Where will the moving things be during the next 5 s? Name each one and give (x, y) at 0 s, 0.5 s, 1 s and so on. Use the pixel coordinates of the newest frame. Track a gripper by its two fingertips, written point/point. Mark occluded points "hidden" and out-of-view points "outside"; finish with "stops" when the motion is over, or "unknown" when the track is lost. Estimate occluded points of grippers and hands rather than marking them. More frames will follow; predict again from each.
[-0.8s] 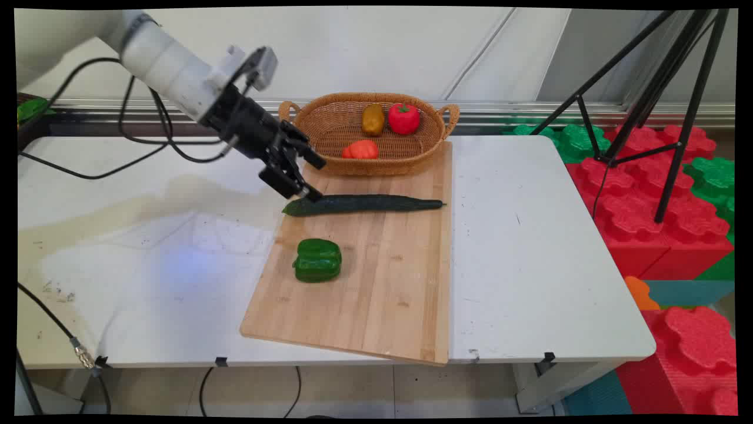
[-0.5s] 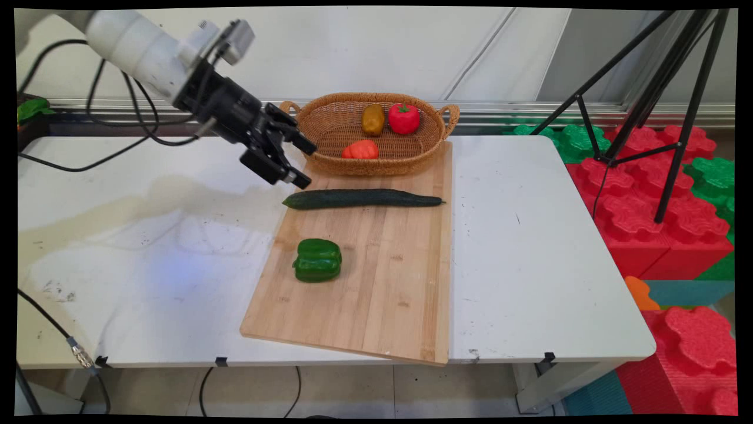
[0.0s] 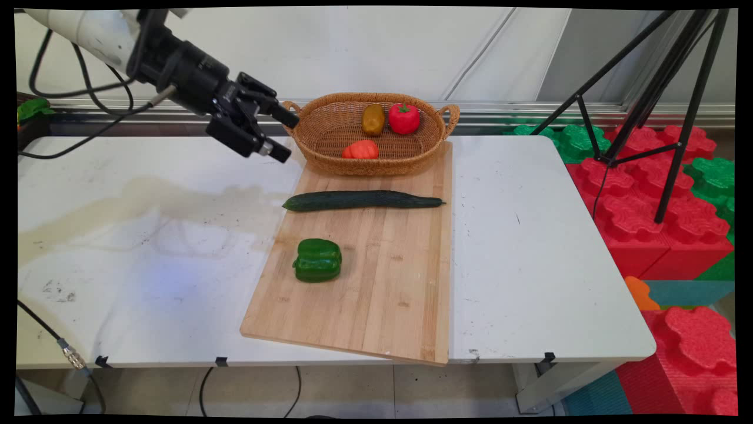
black robot gripper: (287, 157)/(295, 122) (298, 127)/(298, 95) (308, 97)/(300, 67) (325, 107)/(316, 82) (342, 117)/(333, 97) (357, 126)/(348, 110) (370, 133)/(361, 115) (378, 136)/(369, 117) (379, 134)/(370, 117) (377, 129)/(370, 114) (372, 119)/(365, 104)

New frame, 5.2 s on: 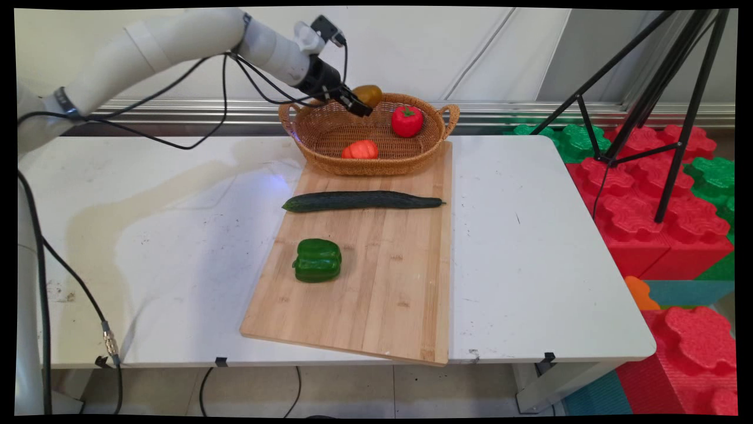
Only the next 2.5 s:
yellow-brown mango: (366, 98) (349, 84) (335, 91) (330, 118) (340, 160) (350, 202)
black robot gripper: (368, 113)/(361, 98) (352, 101)/(346, 84) (335, 110)/(331, 87) (329, 136)/(327, 109) (336, 177)/(336, 151) (344, 219)/(345, 193)

